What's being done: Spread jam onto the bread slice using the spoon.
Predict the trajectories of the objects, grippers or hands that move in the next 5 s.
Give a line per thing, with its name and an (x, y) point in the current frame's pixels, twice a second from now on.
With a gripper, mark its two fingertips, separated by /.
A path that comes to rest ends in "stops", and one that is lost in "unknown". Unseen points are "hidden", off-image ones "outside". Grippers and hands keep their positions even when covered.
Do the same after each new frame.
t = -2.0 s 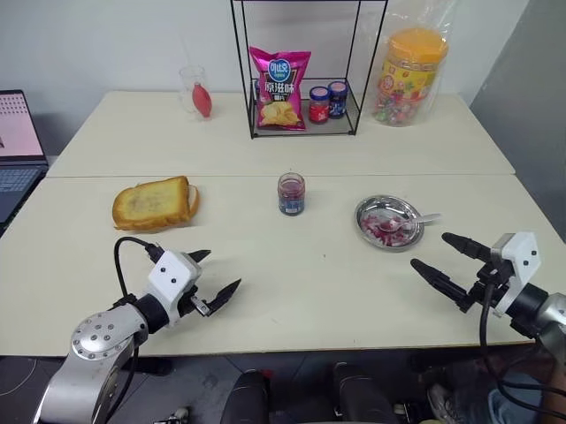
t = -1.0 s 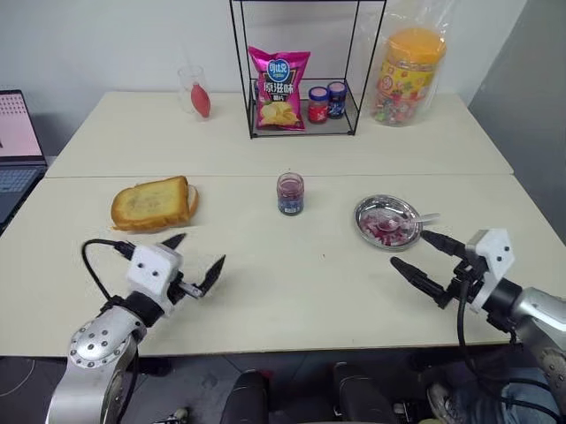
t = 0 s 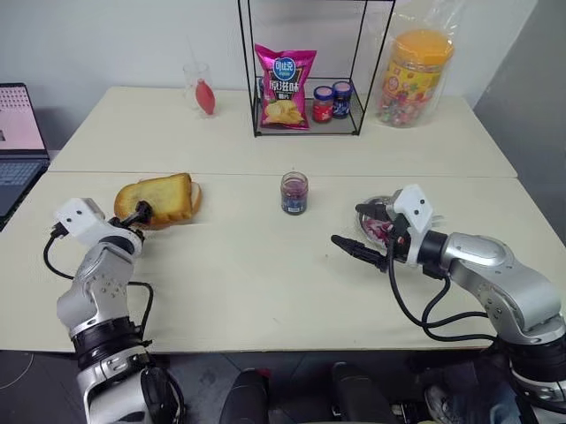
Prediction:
toasted bread slice: (154, 202) (157, 200) (157, 190) (214, 234) (279, 296) (287, 275) (288, 263) (284, 261) stops
left gripper: (139, 210)/(144, 202) (132, 208)/(133, 203) (125, 192)/(126, 187) (190, 219)/(192, 215) (266, 263)/(268, 261) (278, 243)/(281, 245) (282, 230)/(287, 235) (263, 214)/(270, 232) (250, 222)/(259, 253) (286, 249)/(292, 293) (286, 248)/(291, 292)
right gripper: (356, 208)/(331, 238) (357, 208)/(333, 238) (361, 205)/(335, 235) (378, 219)/(352, 250) (395, 235)/(370, 269) (387, 251)/(367, 290) (386, 257)/(367, 296) (407, 234)/(383, 265) (441, 201)/(418, 218) (448, 195)/(447, 206) (438, 198)/(437, 208)

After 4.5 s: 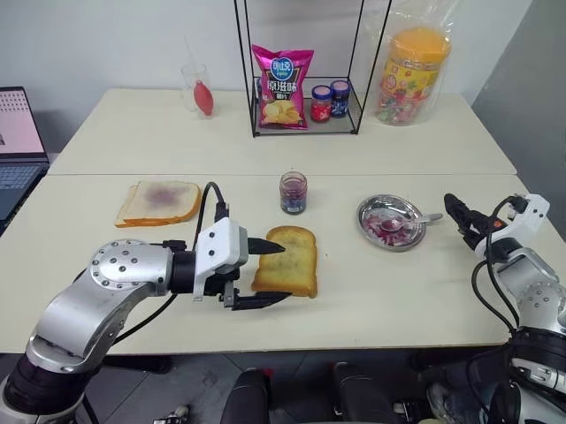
metal spoon: (411, 223) (409, 222) (407, 220) (405, 210) (404, 185) (354, 159) (318, 162) (293, 172) (292, 177) (294, 174) (295, 171)
left gripper: (286, 249)/(292, 293) (286, 248)/(291, 292) (286, 248)/(291, 290) (274, 238)/(285, 277) (249, 214)/(269, 246) (225, 205)/(251, 230) (216, 207)/(244, 229) (210, 207)/(238, 227) (215, 204)/(243, 225) (218, 202)/(245, 223) (220, 202)/(246, 223)
right gripper: (448, 195)/(447, 206) (438, 198)/(437, 208) (427, 201)/(427, 211) (425, 190)/(425, 200) (430, 157)/(429, 167) (369, 127)/(368, 137) (320, 136)/(318, 142) (286, 149)/(285, 152) (286, 154)/(285, 158) (290, 150)/(290, 153) (296, 144)/(296, 148)

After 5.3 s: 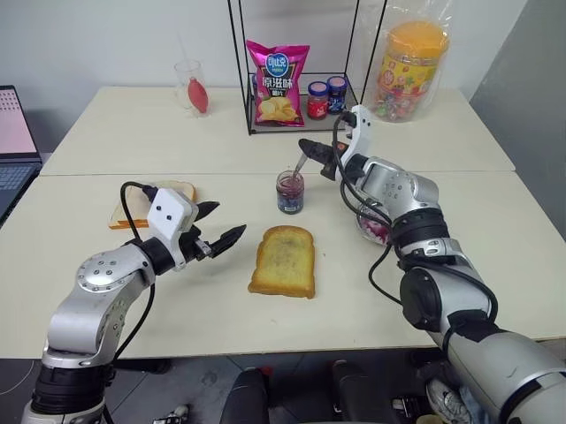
metal spoon: (296, 170) (296, 167) (297, 165) (299, 170) (302, 171) (305, 168) (308, 154) (306, 157) (292, 203) (284, 235) (292, 225)
left gripper: (220, 203)/(247, 224) (221, 201)/(248, 223) (224, 201)/(250, 223) (229, 194)/(255, 217) (232, 189)/(258, 212) (232, 187)/(258, 210) (233, 188)/(259, 210) (232, 207)/(255, 233) (235, 237)/(254, 266) (240, 259)/(256, 291) (232, 258)/(251, 289)
right gripper: (300, 140)/(300, 145) (304, 136)/(304, 141) (308, 134)/(308, 140) (312, 139)/(312, 145) (316, 141)/(316, 147) (321, 140)/(321, 146) (326, 126)/(326, 132) (322, 123)/(321, 130) (296, 171)/(296, 176) (278, 207)/(277, 210) (293, 193)/(292, 197)

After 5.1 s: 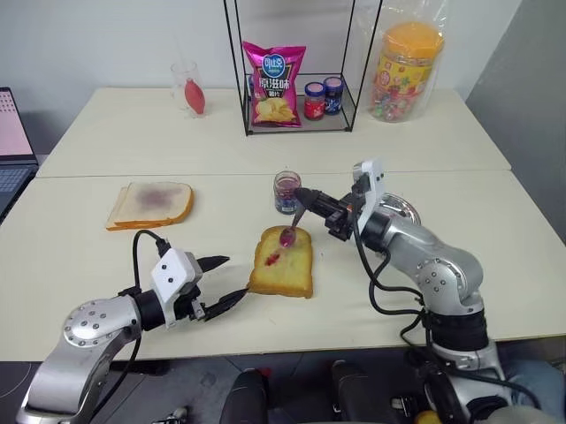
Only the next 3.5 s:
metal spoon: (294, 223) (279, 245) (297, 226) (308, 239) (315, 239) (378, 214) (418, 211) (414, 212)
left gripper: (230, 258)/(249, 288) (229, 260)/(249, 291) (231, 257)/(250, 288) (232, 263)/(250, 295) (234, 266)/(252, 299) (273, 235)/(291, 274) (303, 226)/(319, 266) (309, 228)/(324, 267)
right gripper: (296, 190)/(295, 194) (287, 212)/(287, 216) (308, 194)/(308, 199) (319, 208)/(319, 213) (326, 209)/(326, 213) (398, 188)/(397, 194) (440, 188)/(439, 195) (432, 187)/(432, 194)

